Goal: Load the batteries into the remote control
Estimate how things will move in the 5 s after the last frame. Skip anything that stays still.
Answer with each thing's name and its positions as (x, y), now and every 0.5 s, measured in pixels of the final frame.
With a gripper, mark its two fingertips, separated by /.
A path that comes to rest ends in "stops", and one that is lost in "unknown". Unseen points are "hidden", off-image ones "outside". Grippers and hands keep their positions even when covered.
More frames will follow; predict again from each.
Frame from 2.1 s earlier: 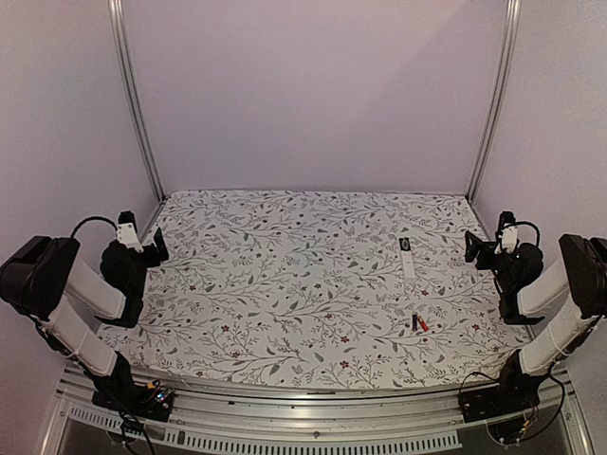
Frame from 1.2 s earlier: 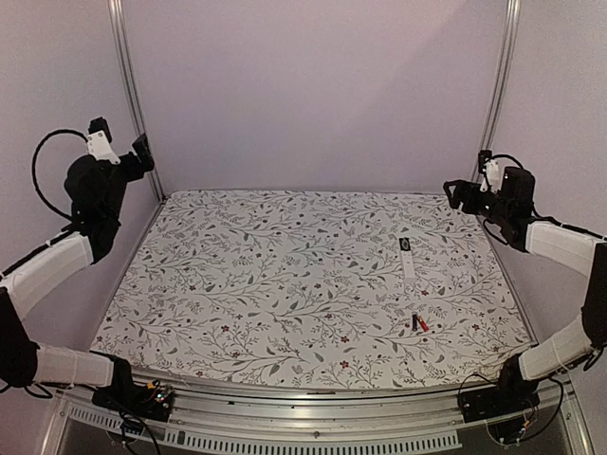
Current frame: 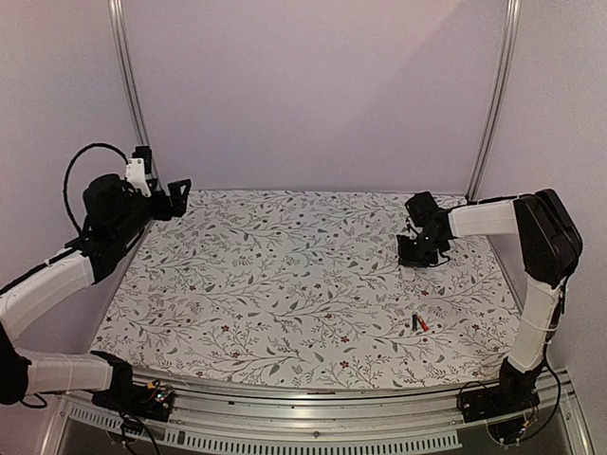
white remote control: (405, 254) (314, 191) (286, 187) (282, 189) (280, 188) (271, 173) (266, 174) (265, 177) (276, 187) stops
robot's left gripper: (158, 182)/(190, 183) (186, 170)/(211, 181) (243, 161)/(247, 195) (272, 168)/(271, 194) (273, 172)/(275, 179) (260, 159)/(265, 161) (257, 158)/(262, 159) (237, 149)/(253, 157) (228, 150)/(239, 183) (259, 172)/(265, 192) (265, 173)/(268, 183)
robot's right gripper: (401, 261)/(409, 262) (327, 205)/(332, 201) (296, 204)/(296, 194) (293, 208)/(292, 197) (291, 208)/(290, 196) (273, 202)/(287, 174) (270, 194)/(284, 178) (271, 200)/(276, 192) (286, 218)/(285, 210) stops

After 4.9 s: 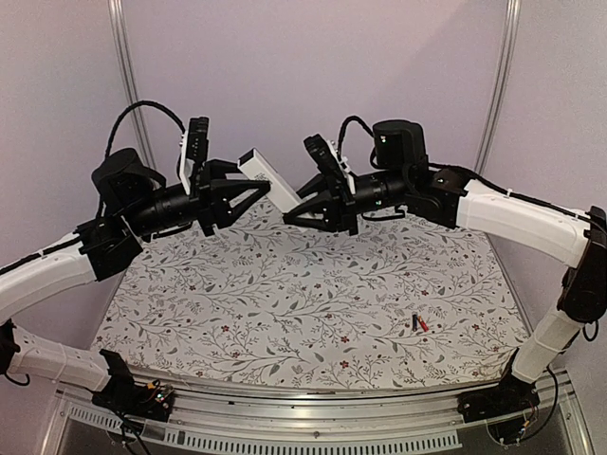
white remote control: (274, 187) (273, 184) (260, 171) (256, 169) (253, 170) (257, 192) (258, 197) (256, 186) (251, 164) (248, 143) (246, 135)
thin white battery cover: (275, 186) (274, 183) (262, 169) (258, 167) (255, 168) (262, 189) (263, 194) (260, 182) (256, 158) (253, 137) (251, 129)
robot's left gripper: (265, 173)/(268, 184) (265, 173)/(267, 180) (246, 157)/(250, 160) (242, 160)/(247, 162) (230, 156)/(248, 172) (240, 171)/(248, 210) (261, 192)/(261, 205) (253, 182)/(254, 193) (238, 135)/(239, 138) (235, 122)/(233, 123) (234, 120)/(232, 120)
robot's right gripper: (285, 219)/(283, 210) (284, 220)/(282, 204) (262, 207)/(277, 175) (260, 189)/(275, 170) (259, 191)/(266, 180) (269, 224)/(268, 211) (270, 231)/(268, 218) (281, 249)/(281, 195) (291, 217)/(302, 143) (272, 192)/(284, 134) (273, 160)/(278, 144)

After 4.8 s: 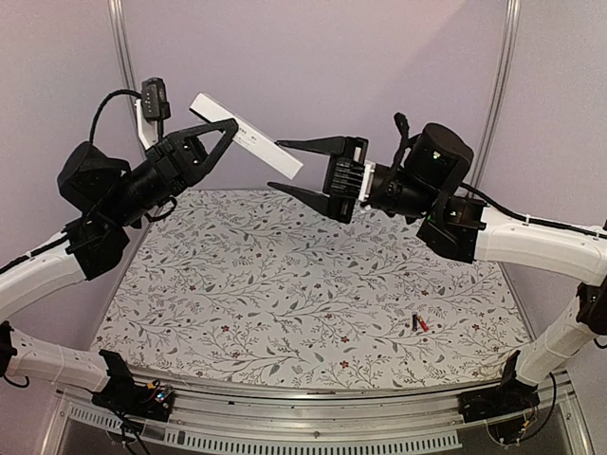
white remote control: (247, 136) (244, 134) (239, 132) (239, 133) (239, 133) (238, 133) (237, 134) (237, 137) (239, 141) (234, 144) (213, 144)
thin white battery cover: (251, 130) (249, 127) (245, 124) (245, 125) (245, 125) (245, 125) (245, 124) (245, 121) (247, 117) (282, 93) (323, 184)
robot's left gripper: (238, 123)/(235, 123) (234, 121)/(231, 121) (227, 120)/(225, 121) (228, 120)/(225, 121) (228, 121)/(226, 122) (227, 121)/(225, 122) (226, 122)/(224, 123) (227, 126)/(226, 127) (229, 130)/(228, 132) (223, 132)/(222, 134) (196, 128)/(197, 132)
robot's right gripper: (269, 182)/(277, 145) (275, 160)/(282, 139) (281, 185)/(293, 142) (297, 169)/(305, 144) (297, 160)/(301, 148) (295, 156)/(297, 152) (296, 153)/(296, 153) (299, 146)/(299, 146) (301, 139)/(301, 139) (323, 112)/(323, 112) (357, 192)/(357, 192)

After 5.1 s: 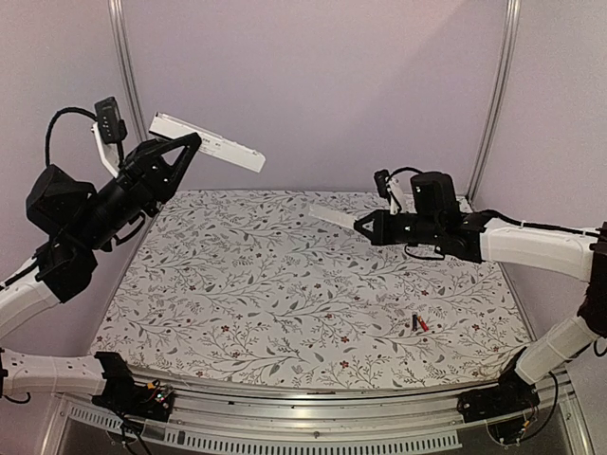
white remote control: (207, 143) (208, 144) (209, 145) (219, 160) (240, 209) (246, 230) (255, 248) (282, 296) (300, 341) stops
thin white battery cover: (334, 217) (336, 262) (334, 293) (334, 293) (334, 293) (334, 293) (334, 293) hidden (334, 293) (334, 293) hidden
robot's left gripper: (196, 132)/(197, 136) (198, 135)/(200, 139) (198, 135)/(200, 139) (208, 146)/(211, 151) (237, 203)/(238, 216) (241, 220)/(240, 235) (242, 218)/(242, 238) (185, 181)/(198, 222) (184, 184)/(206, 212) stops
robot's right gripper: (355, 226)/(355, 226) (358, 284)/(358, 284) (361, 290)/(366, 293) (341, 242)/(365, 240) (285, 235)/(291, 182) (261, 254)/(261, 224) (259, 251)/(259, 240) (295, 306)/(296, 295) (313, 350)/(314, 341) (313, 355)/(314, 344) (311, 358)/(311, 330)

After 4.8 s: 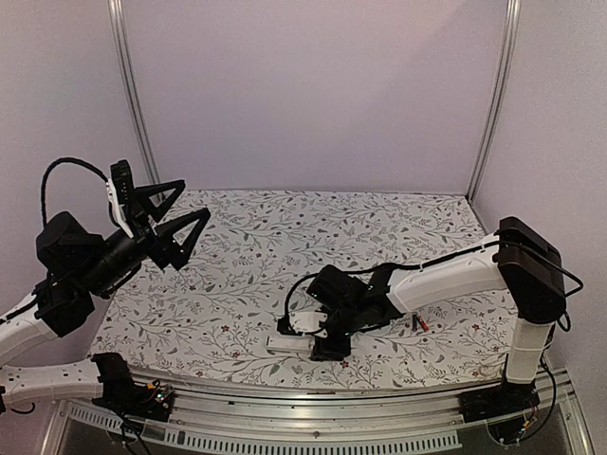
black battery: (414, 322) (414, 322) (414, 322) (414, 322) (414, 322) hidden hidden (306, 264) (301, 263) (304, 288) (306, 304)
robot's left gripper: (187, 185)/(211, 213) (188, 189)/(218, 210) (189, 201)/(223, 214) (191, 201)/(224, 215) (193, 201)/(225, 216) (193, 201)/(224, 215) (194, 199)/(223, 216) (205, 203)/(227, 226) (216, 209)/(236, 236) (213, 243)/(236, 260) (206, 255)/(228, 257)
robot's right gripper: (313, 360)/(313, 337) (300, 290)/(311, 268) (402, 291)/(415, 290) (411, 317)/(422, 317) (413, 325)/(418, 325) (411, 324)/(412, 324) (351, 295)/(352, 294) (311, 270)/(312, 268) (304, 260)/(305, 258) (310, 298)/(310, 297) (314, 311)/(314, 309)

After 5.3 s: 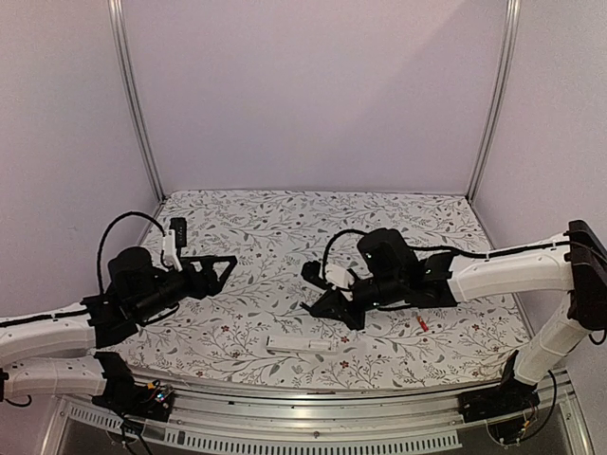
black battery: (307, 307) (306, 313) (307, 309) (307, 307) (309, 311) (313, 323) (317, 336) (317, 337) stops
robot's left gripper: (215, 260)/(236, 260) (258, 289)/(279, 296) (289, 296)/(303, 305) (301, 304)/(306, 307) (303, 305)/(304, 306) (293, 300)/(307, 309) (250, 287)/(270, 292) stops
robot's right gripper: (313, 311)/(313, 310) (313, 316)/(313, 315) (312, 311)/(313, 310) (312, 309)/(312, 307) (312, 308)/(312, 306) (319, 313)/(319, 311) (323, 339)/(323, 337) (325, 340)/(325, 338) (326, 342)/(326, 340) (325, 343)/(326, 338) (320, 344)/(321, 333)

